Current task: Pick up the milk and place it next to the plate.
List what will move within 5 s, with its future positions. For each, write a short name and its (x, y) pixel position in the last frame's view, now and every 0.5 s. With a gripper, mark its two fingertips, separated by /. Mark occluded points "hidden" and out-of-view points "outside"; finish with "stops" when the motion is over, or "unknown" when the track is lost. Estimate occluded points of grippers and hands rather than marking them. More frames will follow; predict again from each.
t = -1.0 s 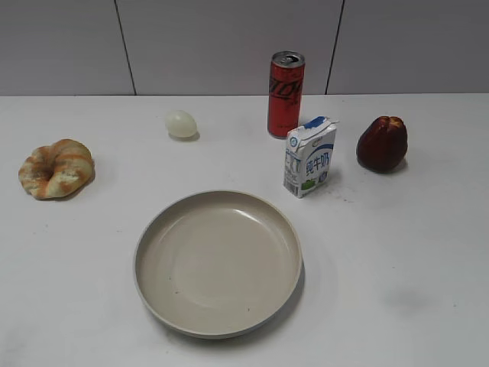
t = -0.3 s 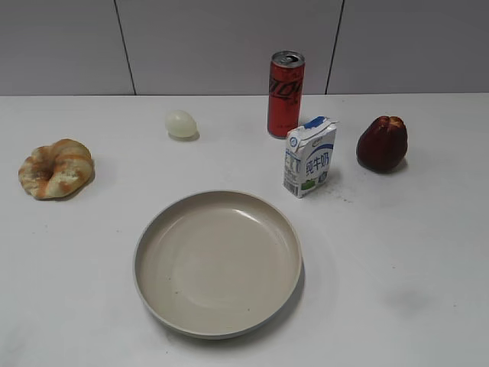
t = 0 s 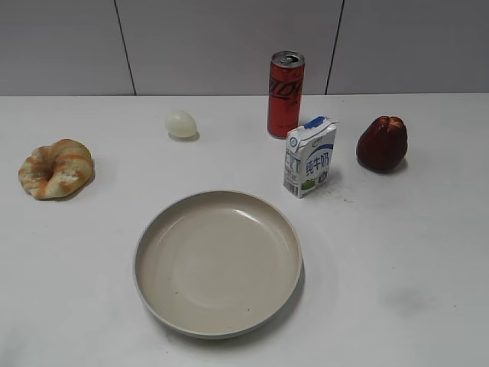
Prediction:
white and blue milk carton: (309, 157) (309, 157) (309, 157) (309, 157) (309, 157) (309, 156) (308, 154) (312, 151) (319, 147) (323, 178) (324, 188)
robot's left gripper: outside outside (160, 63)/(204, 78) (275, 99)/(316, 115) (289, 131)/(328, 146) (291, 150)/(320, 164) (301, 147)/(317, 154) (301, 148)/(317, 155) (311, 133)/(328, 140) (320, 169)/(343, 176) (325, 173)/(351, 178)

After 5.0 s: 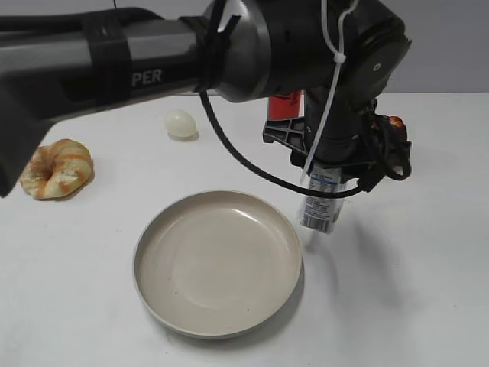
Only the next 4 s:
white and blue milk carton: (324, 189) (325, 209) (325, 216) (327, 225) stops
robot's left gripper: (320, 172)/(345, 177) (315, 198)/(340, 202) (314, 199)/(338, 201) (306, 203)/(350, 206) (290, 111)/(344, 113) outside/(136, 5) outside outside outside

